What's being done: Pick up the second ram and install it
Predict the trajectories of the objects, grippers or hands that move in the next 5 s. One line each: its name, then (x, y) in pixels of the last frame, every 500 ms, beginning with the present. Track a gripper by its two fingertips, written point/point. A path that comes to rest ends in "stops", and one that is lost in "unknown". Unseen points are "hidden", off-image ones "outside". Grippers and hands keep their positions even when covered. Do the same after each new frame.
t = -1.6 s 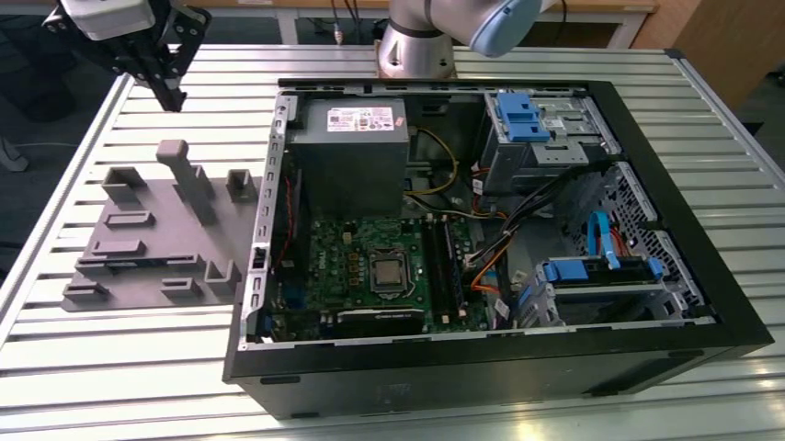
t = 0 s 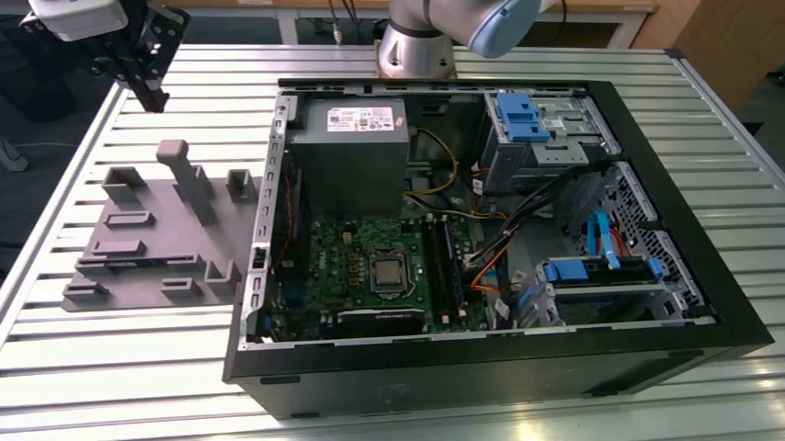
gripper: (158, 108)/(158, 108) (146, 110)/(146, 110) (135, 114)/(135, 114) (125, 120)/(124, 120) (112, 127)/(112, 127) (107, 134)/(106, 134) (104, 140)/(103, 140) (94, 143)/(94, 143) (79, 145)/(79, 145) (65, 146)/(64, 146) (55, 146)/(54, 146)

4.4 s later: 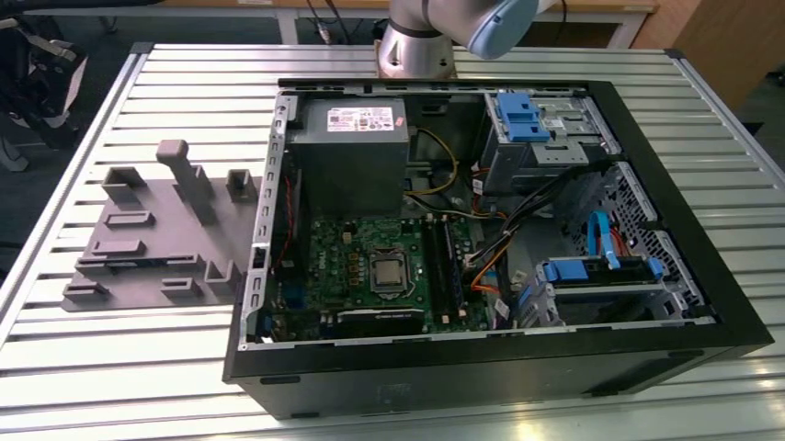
gripper: (67, 146)/(67, 146) (56, 146)/(55, 146) (54, 146)/(54, 146) stops

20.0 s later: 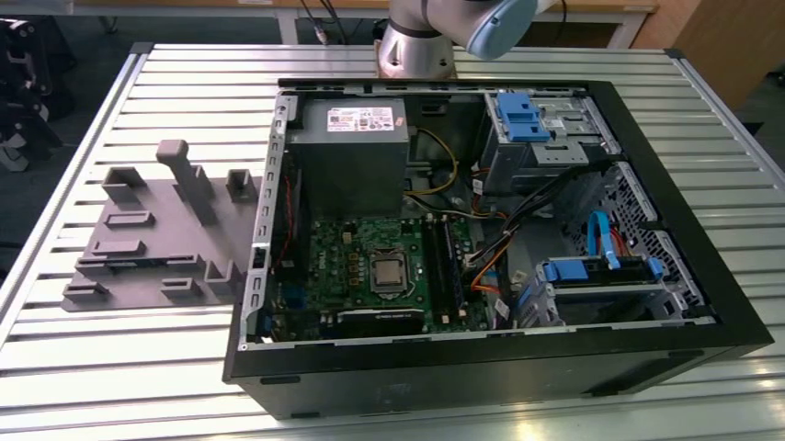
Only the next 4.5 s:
gripper: (50, 149)/(40, 160) (52, 151)/(42, 163) (60, 152)/(45, 174) (64, 158)/(51, 179) (69, 164)/(57, 186) (71, 167)/(60, 188) (73, 169)/(62, 190) stops

